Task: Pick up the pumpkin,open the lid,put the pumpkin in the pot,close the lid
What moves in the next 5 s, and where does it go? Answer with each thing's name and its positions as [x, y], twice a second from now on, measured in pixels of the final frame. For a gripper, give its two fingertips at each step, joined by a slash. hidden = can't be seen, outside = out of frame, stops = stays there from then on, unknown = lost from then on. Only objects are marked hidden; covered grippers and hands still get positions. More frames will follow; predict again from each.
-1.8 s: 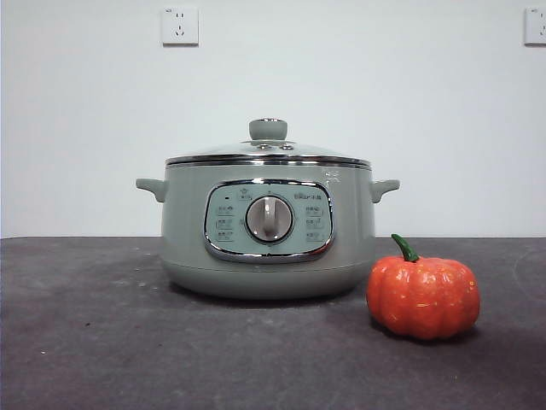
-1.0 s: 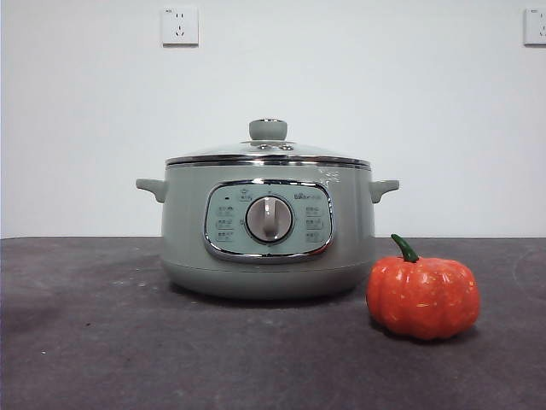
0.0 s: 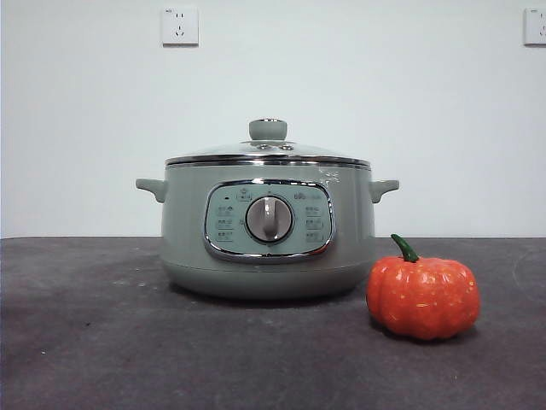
orange pumpkin: [423, 296] [423, 296] [423, 296] [428, 289] [452, 191] [489, 31] [502, 13] [508, 5] [509, 6] [476, 19] [388, 60]
glass pot lid with knob: [268, 149] [268, 149] [268, 149] [268, 149] [268, 149] [268, 149] [268, 149] [268, 149] [269, 149] [239, 100] [183, 11]
left gripper: outside outside outside outside outside [135, 14]/[185, 1] [213, 94]/[265, 76] [250, 134]/[295, 121] [253, 138]/[288, 133] [253, 138]/[288, 133] outside
right gripper: outside outside outside [382, 290]/[459, 275] [407, 185]/[485, 174] [445, 7]/[537, 9] outside outside outside outside [348, 39]/[430, 66]

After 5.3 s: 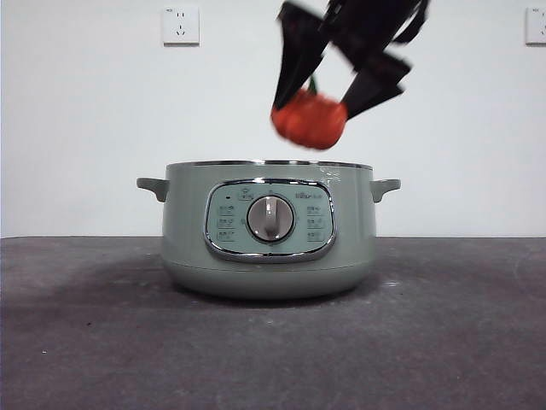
glass pot lid with knob: hidden hidden hidden [152, 2] [201, 54] [248, 117] [261, 142] [268, 147] stops
left gripper: outside outside outside outside [213, 60]/[252, 56] [231, 95]/[268, 91] [245, 127]/[280, 123] [252, 135]/[286, 130] stops
right gripper: [276, 108]/[344, 119] [253, 203]/[314, 198] [251, 202]/[318, 199] outside outside outside outside outside outside outside outside

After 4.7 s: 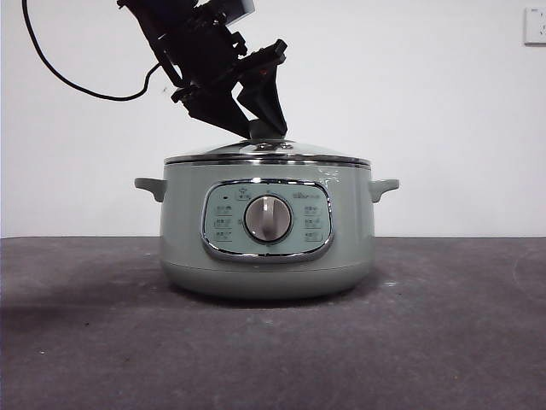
left gripper: [252, 138]/[286, 133] [250, 138]/[284, 133] [243, 139]/[293, 128] [157, 49]/[207, 61] outside outside outside outside outside outside outside

